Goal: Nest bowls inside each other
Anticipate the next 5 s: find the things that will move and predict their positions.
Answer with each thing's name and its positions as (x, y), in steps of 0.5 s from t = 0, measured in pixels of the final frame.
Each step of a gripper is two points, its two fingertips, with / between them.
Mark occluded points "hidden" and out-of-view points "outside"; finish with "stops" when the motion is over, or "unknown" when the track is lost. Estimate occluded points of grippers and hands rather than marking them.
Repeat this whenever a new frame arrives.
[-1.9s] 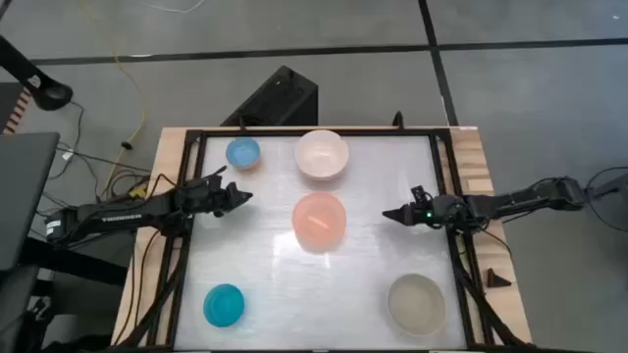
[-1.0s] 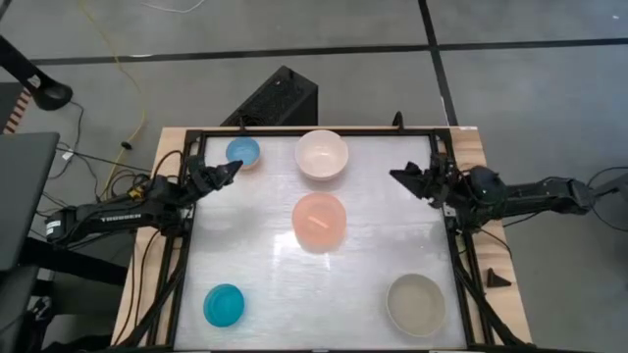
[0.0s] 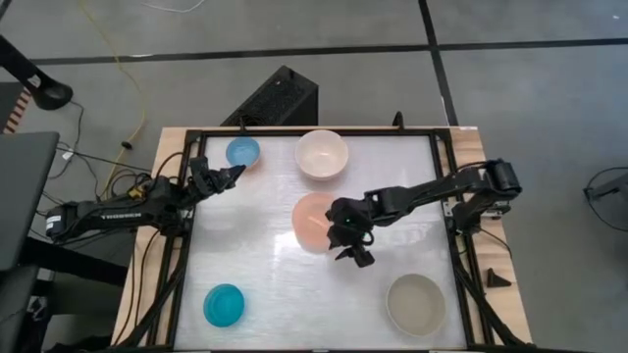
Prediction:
translucent peach bowl: (319, 220) (318, 219) (308, 199) (301, 161) (318, 138) (322, 153) stops
beige bowl: (416, 305) (416, 305) (416, 305) (416, 305) (416, 305) (416, 305) (416, 305) (416, 305) (416, 305) (425, 315) (431, 307)
robot's left gripper: (244, 166)/(239, 167) (245, 166)/(240, 167) (245, 167)/(240, 167) (245, 165)/(240, 166) (245, 165)/(241, 166) (246, 167)/(242, 168) (256, 173)/(255, 176) (305, 163)/(308, 170) (319, 140)/(324, 148) (321, 151)/(321, 152) (324, 164)/(324, 164)
robot's right gripper: (334, 259)/(329, 248) (329, 248)/(325, 239) (325, 237)/(324, 234) (303, 179)/(302, 178) (311, 165)/(311, 164) (312, 173)/(314, 167) (326, 174)/(331, 163) (372, 252)/(373, 247) (411, 333)/(411, 325) (416, 351)/(417, 343) (421, 336)/(421, 334)

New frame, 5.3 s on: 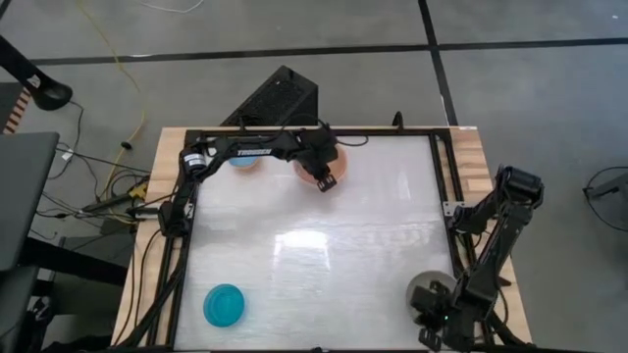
translucent peach bowl: (320, 161) (322, 179) (324, 196) stops
pale pink bowl: (320, 163) (322, 180) (324, 198) stops
beige bowl: (435, 299) (435, 300) (436, 302) (434, 292) (425, 273) (391, 228) (342, 199) (311, 200) (310, 193) (324, 179) (324, 190)
robot's left gripper: (329, 177)/(329, 177) (336, 199)/(336, 199) (335, 215)/(335, 215) (334, 220)/(334, 220) (344, 195)/(344, 195) (331, 145)/(332, 145) (292, 152)/(292, 152) (259, 153)/(259, 153) (252, 157)/(252, 157) stops
robot's right gripper: (416, 325)/(416, 325) (417, 316)/(417, 312) (425, 342)/(428, 333) (425, 337)/(427, 334) (416, 300)/(417, 299) (394, 248)/(394, 247) (355, 217)/(355, 216) (318, 220)/(318, 219) (314, 219)/(313, 218) (324, 204)/(324, 203) (322, 221)/(322, 220)

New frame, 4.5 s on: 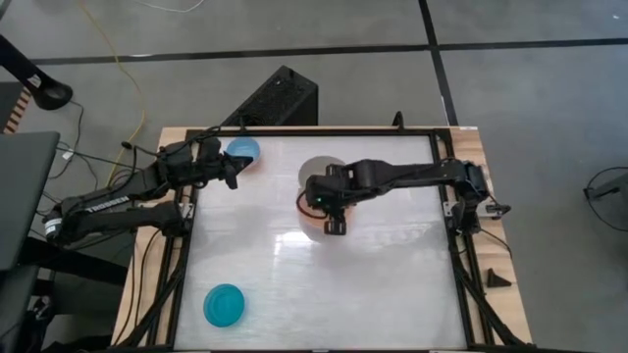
beige bowl: (324, 179) (324, 190) (324, 198) stops
small blue and orange bowl: (242, 153) (242, 153) (242, 153) (242, 153) (242, 153) (242, 153) (243, 153) (244, 153) (266, 165) (288, 176) (309, 187)
robot's left gripper: (252, 158)/(252, 158) (252, 158)/(252, 158) (252, 158)/(252, 158) (252, 164)/(252, 164) (237, 171)/(237, 171) (243, 168)/(246, 174) (249, 161)/(253, 166) (254, 169)/(255, 171) (273, 173)/(273, 173) (299, 191)/(299, 192) (324, 206)/(324, 206)
robot's right gripper: (324, 204)/(324, 203) (322, 221)/(322, 220) (321, 220)/(321, 218) (314, 222)/(317, 208) (339, 196)/(343, 188) (359, 192)/(360, 188) (357, 201)/(359, 196) (358, 203)/(359, 198) (362, 205)/(365, 199) (384, 199)/(382, 194) (388, 208)/(385, 203)

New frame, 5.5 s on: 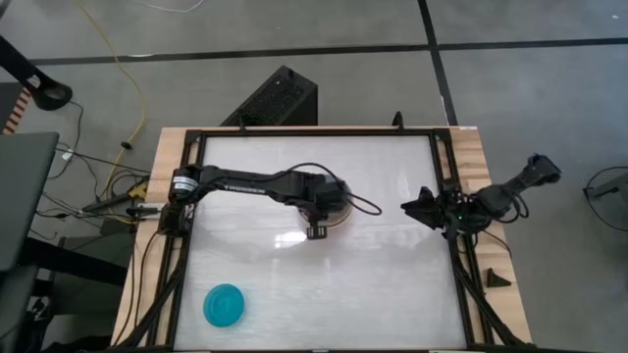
small teal bowl: (224, 305) (224, 305) (224, 305) (224, 305) (224, 305) (224, 305) (224, 305) (239, 297) (287, 251) (321, 207) (327, 199)
robot's left gripper: (325, 212)/(325, 212) (332, 214)/(332, 215) (327, 206)/(328, 215) (306, 205)/(308, 216) (264, 216)/(267, 223) (230, 262)/(231, 272) (225, 281)/(225, 292) (235, 289)/(235, 291) (291, 242)/(291, 242) (326, 189)/(326, 189) (322, 185)/(322, 185)

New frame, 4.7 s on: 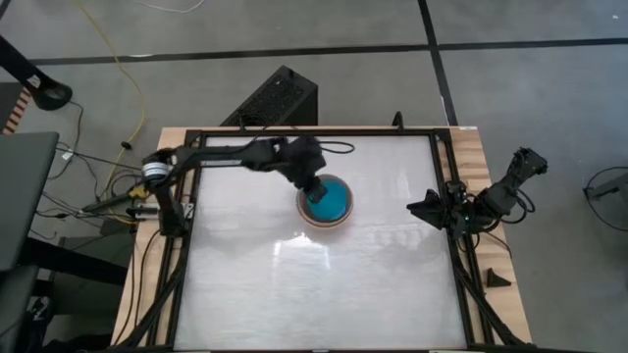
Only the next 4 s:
robot's left gripper: (322, 190)/(322, 190) (321, 190)/(321, 190) (319, 180)/(326, 190) (322, 158)/(328, 168) (290, 152)/(297, 159) (264, 158)/(269, 164) (256, 159)/(261, 165) (238, 169)/(241, 176) (245, 179)/(247, 187)
robot's right gripper: (409, 211)/(405, 207) (409, 211)/(405, 207) (409, 211)/(405, 207) (393, 215)/(390, 210) (358, 219)/(358, 218) (326, 231)/(326, 231) (325, 220)/(325, 220) (373, 192)/(374, 190) (387, 186)/(387, 185)

